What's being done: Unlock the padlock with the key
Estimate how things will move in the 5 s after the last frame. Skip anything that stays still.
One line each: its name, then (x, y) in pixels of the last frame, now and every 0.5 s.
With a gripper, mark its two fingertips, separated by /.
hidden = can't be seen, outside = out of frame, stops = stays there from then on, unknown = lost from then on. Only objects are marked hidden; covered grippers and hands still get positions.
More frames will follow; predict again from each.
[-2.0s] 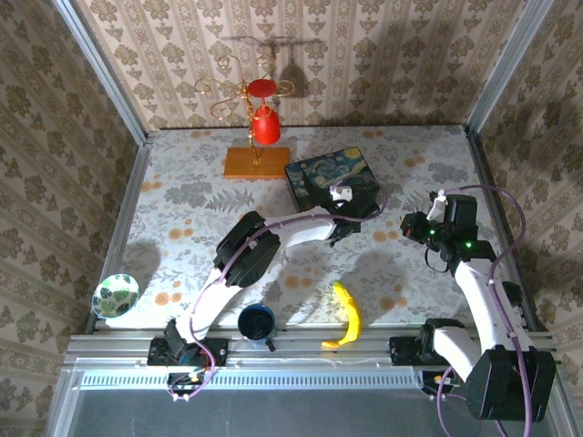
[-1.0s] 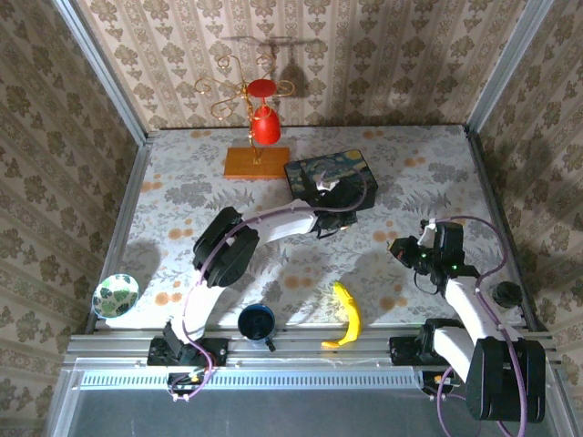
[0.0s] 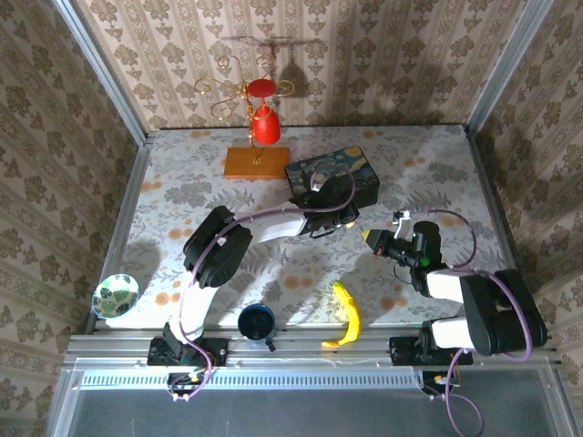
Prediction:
robot's right gripper: (365, 232)/(365, 232) (359, 233)/(359, 233) (358, 227)/(358, 227) (359, 227)/(359, 227) (360, 226)/(360, 226) (358, 226)/(359, 226) (358, 225)/(358, 225) stops

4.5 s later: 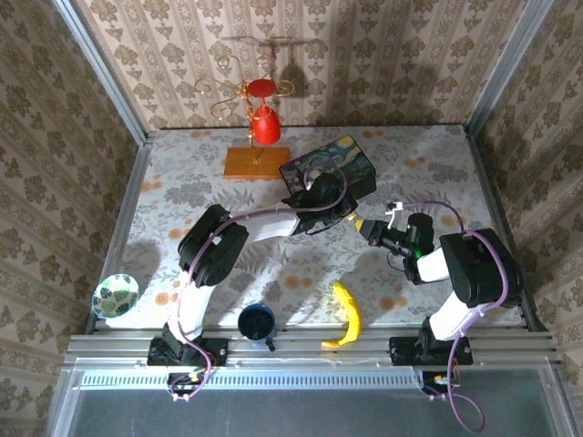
robot's left gripper: (349, 209)/(355, 205) (348, 210)/(354, 206) (349, 211)/(355, 207) (346, 209)/(352, 205) (344, 207)/(350, 203) (344, 207)/(349, 203) (351, 208)/(352, 207) (349, 212)/(360, 203) (339, 214)/(355, 202) (321, 194)/(346, 180) (313, 189)/(340, 177)

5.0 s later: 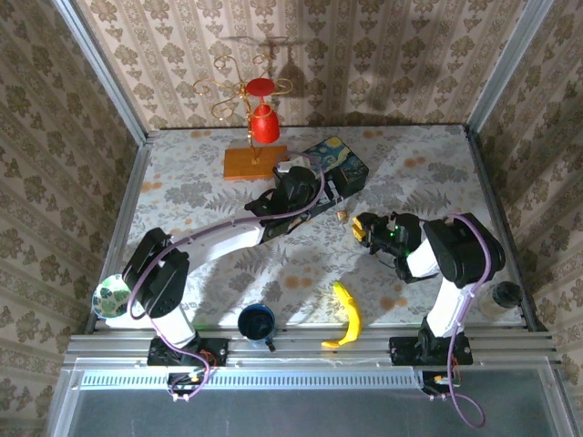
robot's left gripper: (313, 189)/(340, 177) (322, 196)/(350, 189) (327, 221)/(357, 218) (329, 218)/(347, 215) (338, 215)/(349, 214) (345, 214)/(351, 213) (347, 213)/(350, 213) (347, 216)/(349, 215) (345, 218)/(347, 217) stops
robot's right gripper: (354, 218)/(354, 225) (369, 205)/(372, 212) (377, 215)/(383, 223) (379, 215)/(387, 224) (380, 215)/(387, 224) (380, 215)/(388, 224) (378, 223)/(386, 229) (360, 231)/(369, 232) (351, 228)/(358, 227) (349, 230)/(356, 228) (346, 232)/(353, 230)

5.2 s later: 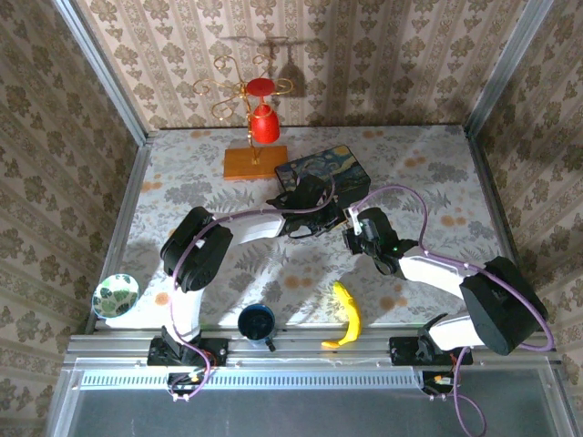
robot's right gripper: (347, 231)/(353, 229) (346, 229)/(349, 228) (346, 229)/(346, 229) (346, 226)/(346, 226) (339, 222)/(339, 222) (343, 222)/(344, 224) (352, 219)/(354, 222) (352, 226)/(358, 225) (349, 235)/(357, 233) (345, 233)/(354, 230) (344, 231)/(352, 228)

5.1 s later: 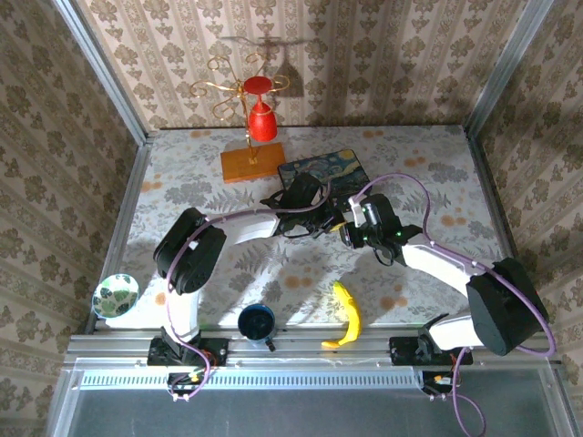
robot's left gripper: (344, 223)/(344, 222) (344, 223)/(344, 222) (343, 222)/(344, 222) (342, 220)/(343, 220) (339, 217)/(340, 217) (346, 213)/(347, 213) (341, 210)/(344, 207) (299, 199)/(325, 186) (279, 186)/(307, 179) (278, 179)/(307, 175) (278, 181)/(306, 179)
robot's right gripper: (343, 231)/(351, 228) (343, 230)/(349, 228) (346, 229)/(347, 229) (345, 227)/(345, 227) (341, 224)/(341, 225) (345, 223)/(346, 228) (353, 221)/(358, 228) (344, 222)/(354, 223) (338, 211)/(347, 211) (335, 212)/(343, 212) (335, 212)/(339, 212)

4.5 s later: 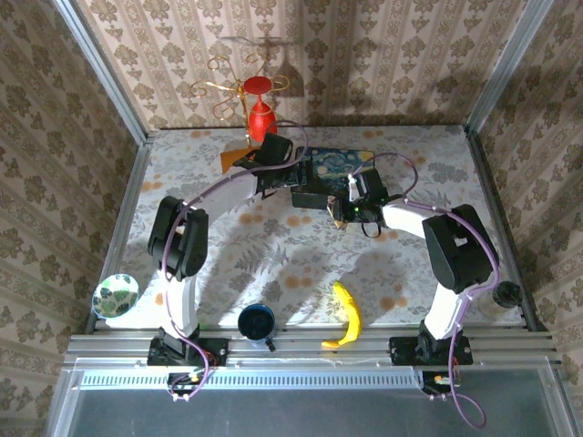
Starry Night patterned tin box: (333, 180) (334, 178) (335, 177) (338, 177) (341, 177) (347, 178) (350, 179) (349, 178) (344, 178) (339, 178) (339, 178)
small brass padlock: (335, 214) (333, 212) (331, 210) (334, 210) (338, 210) (345, 213) (350, 212) (352, 211) (353, 208) stops
small metal key: (343, 229) (337, 228) (331, 228) (332, 228) (334, 228) (340, 229) (345, 228) (347, 226) (348, 224) stops
robot's left gripper: (278, 178)/(307, 174) (278, 181)/(307, 179) (277, 182)/(306, 180) (277, 182)/(306, 180) (283, 180)/(312, 180) (297, 180)/(319, 184) (306, 182)/(319, 185) (305, 187)/(318, 189) (307, 194)/(321, 195) (297, 194)/(317, 196) (290, 190)/(320, 194)
robot's right gripper: (336, 212)/(343, 212) (335, 212)/(340, 212) (335, 211)/(335, 211) (332, 211)/(333, 211) (338, 209)/(339, 209) (349, 212)/(349, 213) (353, 211)/(353, 211) (356, 209)/(356, 210) (358, 204)/(358, 204) stops

